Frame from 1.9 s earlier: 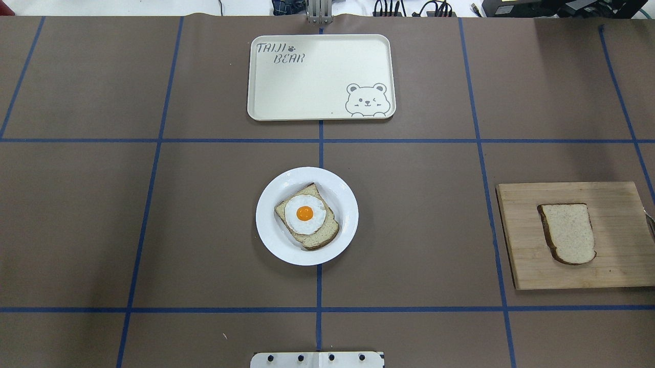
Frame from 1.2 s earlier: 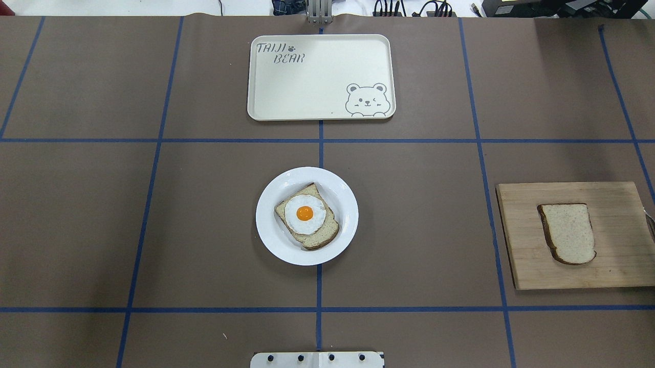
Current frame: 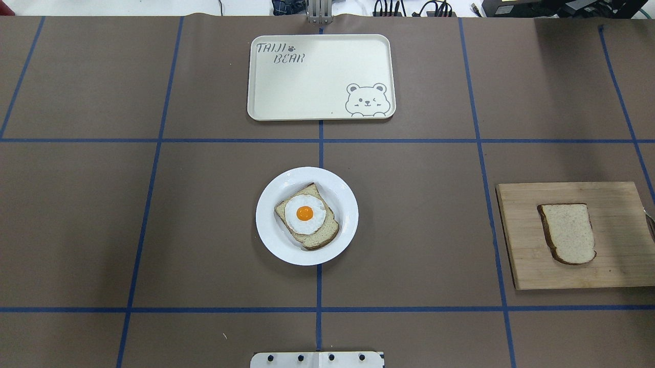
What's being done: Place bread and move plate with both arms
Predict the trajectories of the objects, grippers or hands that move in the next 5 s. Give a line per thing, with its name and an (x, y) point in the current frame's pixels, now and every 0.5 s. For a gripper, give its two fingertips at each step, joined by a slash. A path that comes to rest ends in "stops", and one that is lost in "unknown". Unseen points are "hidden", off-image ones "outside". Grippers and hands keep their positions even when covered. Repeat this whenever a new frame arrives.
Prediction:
plain bread slice: (568, 233) (568, 233) (568, 233) (568, 233) (568, 233) (565, 233) (561, 232) (557, 228) (530, 196) (462, 164) (381, 180)
robot's right gripper: outside outside (599, 169)/(634, 166) (571, 208)/(602, 205) (566, 215)/(593, 213) (572, 217)/(597, 215) (576, 216)/(581, 216) (576, 209)/(577, 209) (560, 181)/(561, 181) (482, 141)/(482, 141) (382, 150)/(382, 150)

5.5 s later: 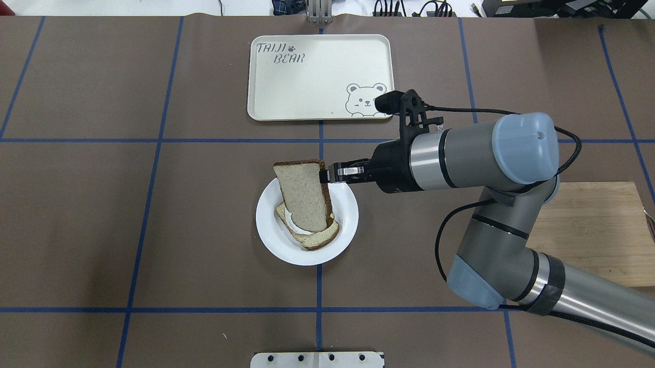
plain bread slice: (304, 194) (305, 212) (306, 228) (305, 226) (303, 221) (302, 213) (302, 205) stops
robot's left gripper: outside outside outside outside outside outside outside outside outside (9, 101)/(41, 101) (154, 144)/(185, 137)
robot's right gripper: (321, 178)/(321, 178) (321, 200)/(321, 199) (317, 214)/(317, 214) (314, 212)/(315, 212) (310, 204)/(310, 204) (312, 188)/(313, 187) (312, 183)/(327, 177) (333, 147)/(367, 144) (428, 105)/(465, 102) (561, 117)/(596, 108) outside

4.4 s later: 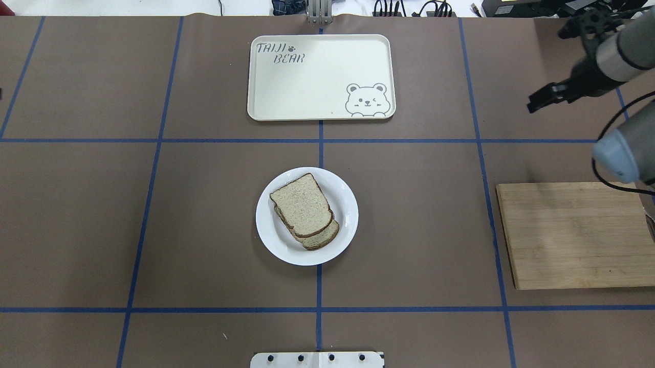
plain bread slice: (302, 204) (302, 204) (302, 204) (302, 204) (302, 204) (301, 207) (305, 216) (313, 227) (316, 221) (319, 180) (315, 126)
white round plate: (307, 216) (307, 216) (307, 216) (307, 216) (307, 216) (308, 217) (312, 220) (317, 224) (317, 217) (319, 180) (314, 127)
bread slice with fried egg: (307, 217) (307, 217) (307, 217) (307, 217) (307, 217) (308, 218) (311, 221) (316, 223) (317, 217) (319, 180) (315, 129)
robot's left gripper: outside/(3, 98) (124, 133)/(155, 127) (221, 187)/(252, 182) (252, 223)/(278, 221) (260, 230)/(279, 230) (264, 231)/(277, 231) (273, 231)/(278, 231) (278, 232)/(280, 232) (280, 227)/(281, 227) (283, 210)/(284, 208) (287, 157)/(287, 155)
robot's right gripper: (528, 110)/(563, 101) (650, 145)/outside outside outside stops

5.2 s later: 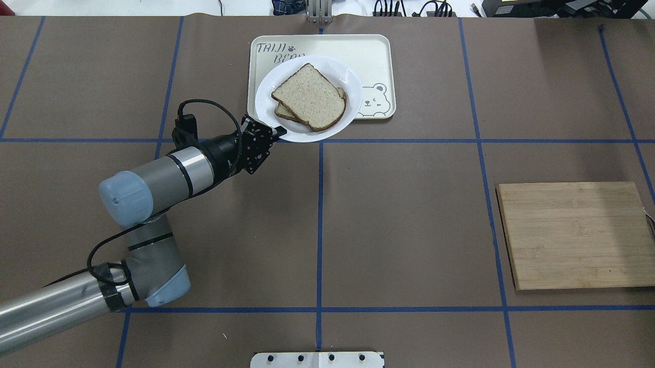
plain bread slice: (309, 97) (303, 61) (312, 58) (317, 64) stops
white round plate: (308, 98) (300, 64) (307, 61) (311, 70) stops
bread slice with fried egg: (309, 101) (302, 67) (309, 64) (312, 73) stops
robot's left gripper: (286, 131)/(286, 130) (288, 95)/(288, 93) (302, 91)/(302, 89) (305, 102)/(310, 85) (297, 114)/(312, 83) (241, 126)/(270, 103) (136, 119)/(181, 119) outside/(28, 104) outside outside outside

